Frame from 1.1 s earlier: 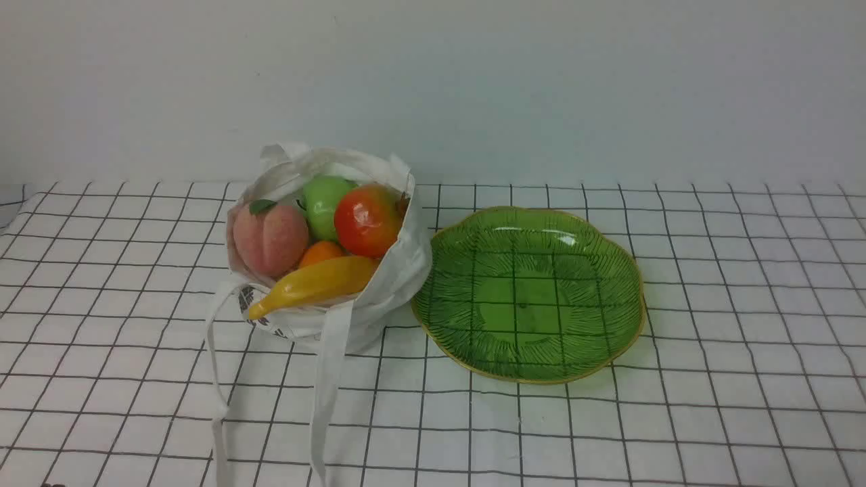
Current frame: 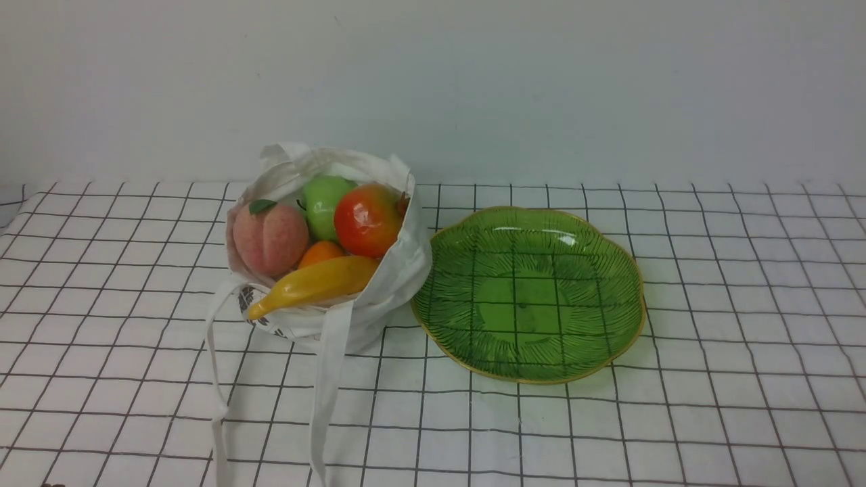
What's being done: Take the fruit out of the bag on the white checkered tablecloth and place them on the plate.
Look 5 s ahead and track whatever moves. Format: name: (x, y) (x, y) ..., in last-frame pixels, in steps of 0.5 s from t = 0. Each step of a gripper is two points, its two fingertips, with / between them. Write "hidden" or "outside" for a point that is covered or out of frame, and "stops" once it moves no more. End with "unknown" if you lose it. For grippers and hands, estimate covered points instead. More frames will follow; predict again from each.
yellow banana: (314, 284) (314, 284) (314, 284) (314, 284) (314, 284) (315, 277) (282, 224) (282, 163) (421, 204) (527, 290) (511, 279)
robot's left gripper: outside (138, 486)/(138, 486) (153, 413)/(153, 413) (209, 319)/(215, 319) (258, 262)/(304, 275) (280, 291)/(325, 313) (232, 250)/(256, 264) (186, 176)/(217, 189) (431, 249)/(459, 252) (493, 303)/(541, 315) (447, 233)/(464, 243)

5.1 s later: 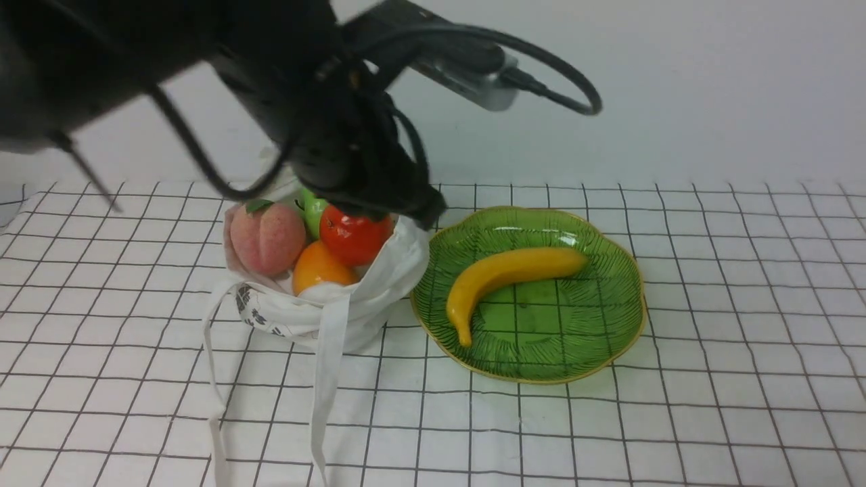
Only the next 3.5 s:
robot's left gripper: (382, 207)/(384, 208) (108, 238)/(108, 238) (161, 420)/(161, 420) (183, 467)/(183, 467) (111, 451)/(111, 451) (66, 485)/(66, 485) outside outside

